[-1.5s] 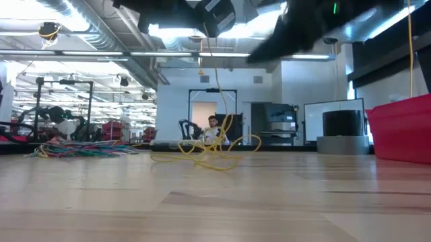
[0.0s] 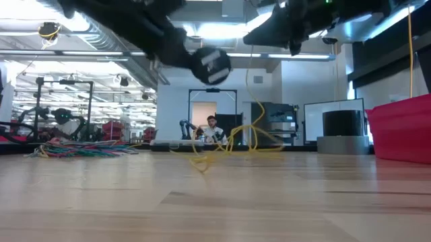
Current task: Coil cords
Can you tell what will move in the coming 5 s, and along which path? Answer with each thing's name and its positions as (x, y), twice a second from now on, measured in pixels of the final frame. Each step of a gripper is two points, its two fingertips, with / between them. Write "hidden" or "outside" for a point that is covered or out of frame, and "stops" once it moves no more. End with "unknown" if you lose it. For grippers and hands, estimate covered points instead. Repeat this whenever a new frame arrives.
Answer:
black spool: (211, 65) (217, 55) (224, 44) (229, 35) (228, 31) (227, 27) (226, 23) (226, 23) (223, 32) (221, 49) (221, 51)
yellow cord: (232, 139) (232, 139) (231, 140) (231, 140) (232, 139) (232, 138) (233, 138) (238, 136) (247, 131) (244, 126) (243, 123)
robot's left gripper: (199, 70)/(199, 70) (210, 73)/(210, 73) (214, 60)/(214, 60) (217, 32)/(217, 32) (213, 30)/(213, 30) (213, 29)/(213, 29) (213, 29)/(213, 29) (213, 25)/(213, 25) (207, 44)/(207, 44) (208, 58)/(208, 58) (209, 57)/(209, 57)
robot's right gripper: (243, 40)/(243, 40) (231, 41)/(232, 41) (209, 63)/(210, 63) (221, 77)/(222, 78) (243, 58)/(245, 61) (245, 93)/(247, 94) (235, 107)/(236, 106) (251, 88)/(251, 88) (260, 59)/(260, 59) (240, 41)/(240, 41) (208, 43)/(208, 44)

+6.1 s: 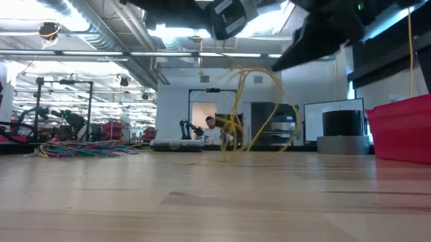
black spool: (226, 19) (224, 23) (223, 27) (222, 28) (222, 28) hidden hidden hidden hidden (189, 20) (199, 14)
yellow cord: (249, 118) (224, 120) (200, 122) (190, 124) (189, 125) (224, 110) (283, 84) (320, 99) (323, 134) (309, 142) (302, 145)
robot's left gripper: (212, 25)/(212, 25) (212, 25)/(212, 25) (210, 33)/(210, 33) (210, 35)/(210, 35) (210, 35)/(210, 35) (204, 22)/(204, 22) outside outside outside (172, 20)/(172, 20) (191, 19)/(191, 19)
robot's right gripper: (275, 72)/(272, 72) (254, 82)/(248, 86) (204, 86)/(202, 90) (189, 82)/(191, 91) (165, 76)/(169, 85) (195, 100)/(195, 100) (296, 120)/(295, 119) (382, 136)/(380, 135) outside/(401, 123) (330, 80)/(315, 74) (231, 47)/(233, 54)

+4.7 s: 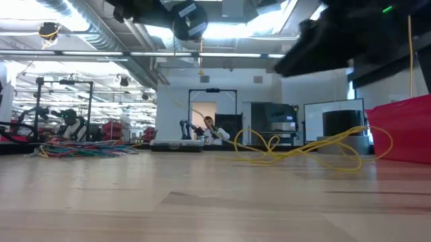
black spool: (189, 20) (206, 10) (206, 10) (207, 8) (208, 20) (206, 43) (202, 57) (199, 63) (199, 66) (202, 63) (204, 59)
robot's left gripper: (178, 25)/(178, 25) (195, 16)/(195, 16) (196, 14)/(196, 14) (195, 8)/(195, 8) (195, 21)/(195, 21) (192, 50)/(192, 50) (186, 64)/(186, 64) (186, 69)/(186, 69) (187, 69)/(187, 69) (187, 69)/(187, 69) (194, 60)/(194, 60)
robot's right gripper: (276, 74)/(271, 71) (206, 54)/(210, 61) (184, 58)/(190, 60) (203, 71)/(203, 71) (236, 65)/(236, 65) (237, 70)/(237, 70) (220, 53)/(220, 53) (219, 53)/(220, 53) (209, 39)/(209, 39) (204, 48)/(204, 48) (196, 37)/(200, 45)

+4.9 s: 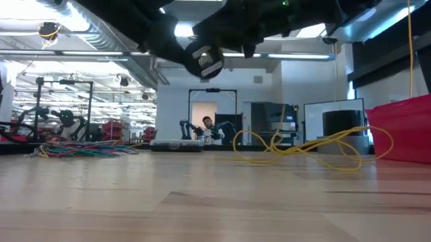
black spool: (204, 60) (204, 56) (203, 55) (204, 55) (205, 54) (207, 41) (205, 25) (205, 28) (203, 38) (204, 39) (203, 44)
robot's left gripper: (193, 62)/(193, 62) (192, 60)/(192, 60) (192, 60)/(192, 60) (193, 60)/(193, 60) (193, 59)/(193, 59) (196, 53)/(196, 53) (194, 29)/(194, 29) (195, 31)/(195, 31) (190, 42)/(190, 42) (191, 44)/(191, 44) (190, 49)/(190, 49)
robot's right gripper: (193, 31)/(197, 39) (242, 34)/(238, 42) (266, 65)/(262, 70) (245, 88)/(246, 89) (205, 91)/(210, 89) (189, 89)/(190, 89) (208, 83)/(208, 83) (228, 67)/(229, 67) stops

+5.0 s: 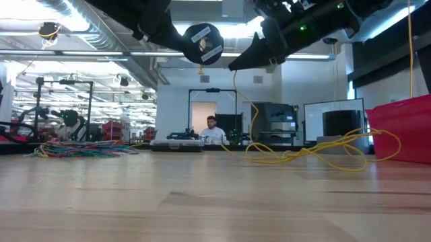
black spool: (203, 44) (203, 43) (204, 38) (206, 34) (206, 33) (206, 32) (206, 32) (206, 32) (206, 33) (205, 39) (212, 40)
robot's left gripper: (190, 49)/(190, 49) (190, 49)/(190, 49) (193, 42)/(193, 42) (194, 38)/(194, 38) (194, 39)/(194, 39) (194, 39)/(194, 39) (194, 38)/(194, 38) (194, 38)/(194, 38) (194, 38)/(194, 38) (191, 43)/(191, 43) (197, 64)/(197, 64)
robot's right gripper: (229, 68)/(230, 68) (253, 78)/(254, 78) (250, 96)/(251, 98) (206, 117)/(210, 116) (216, 118)/(218, 116) (212, 131)/(214, 128) (214, 131)/(215, 129) (215, 130)/(216, 126) (226, 113)/(226, 113) (255, 71)/(255, 71) (240, 35)/(240, 35)

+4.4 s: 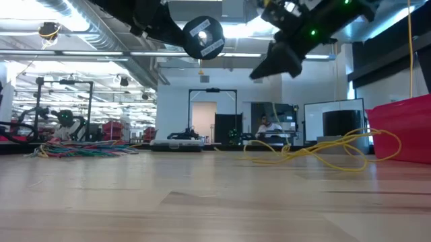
black spool: (203, 38) (211, 40) (218, 41) (223, 43) (222, 50) (222, 53) (222, 56) (221, 53) (220, 46) (218, 38) (217, 37)
yellow cord: (315, 146) (314, 146) (313, 145) (312, 145) (313, 145) (315, 145) (309, 141) (306, 141) (306, 142) (306, 144) (310, 143)
robot's left gripper: (191, 44)/(191, 44) (194, 61)/(194, 61) (207, 60)/(207, 60) (212, 58)/(212, 58) (209, 62)/(209, 62) (210, 58)/(210, 58) (210, 63)/(210, 63) (211, 62)/(211, 62) (210, 43)/(210, 43) stops
robot's right gripper: (251, 77)/(251, 77) (247, 39)/(247, 39) (212, 47)/(212, 47) (210, 46)/(210, 46) (221, 42)/(221, 42) (254, 50)/(254, 50) (227, 20)/(227, 20) (200, 47)/(200, 48) (230, 92)/(230, 92) (234, 84)/(235, 84) (256, 96)/(256, 93)

